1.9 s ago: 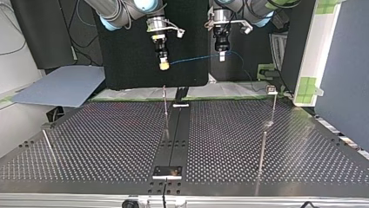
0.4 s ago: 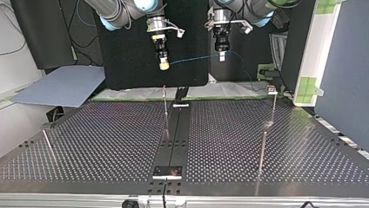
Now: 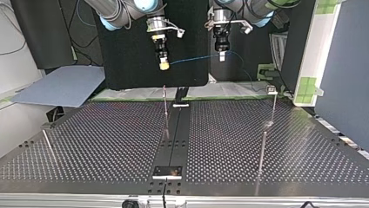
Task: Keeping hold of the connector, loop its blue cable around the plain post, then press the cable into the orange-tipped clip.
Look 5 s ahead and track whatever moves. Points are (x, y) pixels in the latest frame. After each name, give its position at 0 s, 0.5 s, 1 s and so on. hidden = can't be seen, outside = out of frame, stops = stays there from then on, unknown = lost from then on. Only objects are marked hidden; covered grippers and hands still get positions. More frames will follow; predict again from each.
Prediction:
blue cable with connector: (218, 56) (218, 56) (218, 56) (218, 56) (218, 56) (218, 56) (218, 53) (219, 48) (220, 45) (219, 54) (217, 69)
robot's left gripper: (222, 60) (222, 60) (222, 60) (222, 60) (222, 60) (222, 60) (222, 60) (223, 57) (227, 49) (228, 55) (236, 71)
robot's right gripper: (165, 66) (165, 66) (165, 66) (165, 66) (165, 66) (165, 66) (165, 66) (167, 62) (168, 56) (168, 61) (163, 75)

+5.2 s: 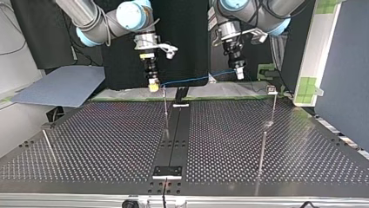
blue cable with connector: (216, 75) (223, 84) (230, 94) (236, 107) (242, 121) (250, 134) (258, 147) (258, 154) (255, 152) (250, 149) (246, 142)
robot's left gripper: (240, 78) (248, 95) (265, 102) (268, 111) (282, 129) (301, 149) (316, 167) (305, 167) (290, 161) (284, 153) (276, 148)
robot's right gripper: (155, 86) (140, 106) (161, 105) (171, 113) (175, 124) (179, 134) (186, 142) (185, 147) (184, 143) (187, 128) (190, 114)

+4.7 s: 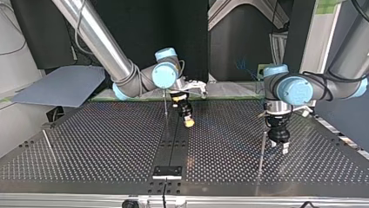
blue cable with connector: (248, 144) (245, 141) (243, 138) (239, 134) (236, 130) (232, 127) (233, 126) (232, 123) (231, 121) stops
robot's left gripper: (281, 149) (275, 147) (276, 146) (276, 146) (276, 146) (276, 146) (277, 145) (278, 145) stops
robot's right gripper: (189, 120) (189, 109) (189, 97) (186, 88) (181, 79) (172, 64) (170, 66) (164, 69) (158, 68) (149, 69) (149, 66)

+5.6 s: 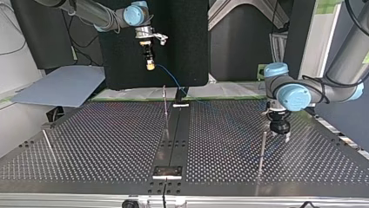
robot's left gripper: (282, 138) (287, 135) (288, 135) (282, 129) (283, 126) (277, 122) (272, 117) (281, 116) (298, 127) (295, 136) (287, 125)

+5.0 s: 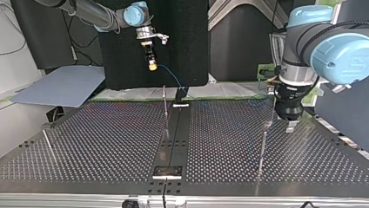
robot's left gripper: (287, 125) (286, 123) (292, 125) (291, 125) (282, 126) (259, 130) (251, 139) (239, 139) (240, 138) (243, 135) (242, 132)

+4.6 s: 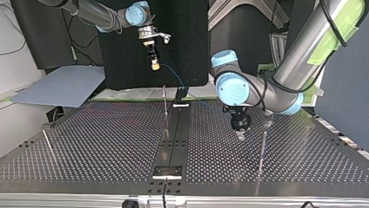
robot's left gripper: (244, 135) (241, 131) (245, 132) (242, 129) (240, 128) (233, 121) (225, 114) (215, 108) (205, 102) (194, 97) (187, 92)

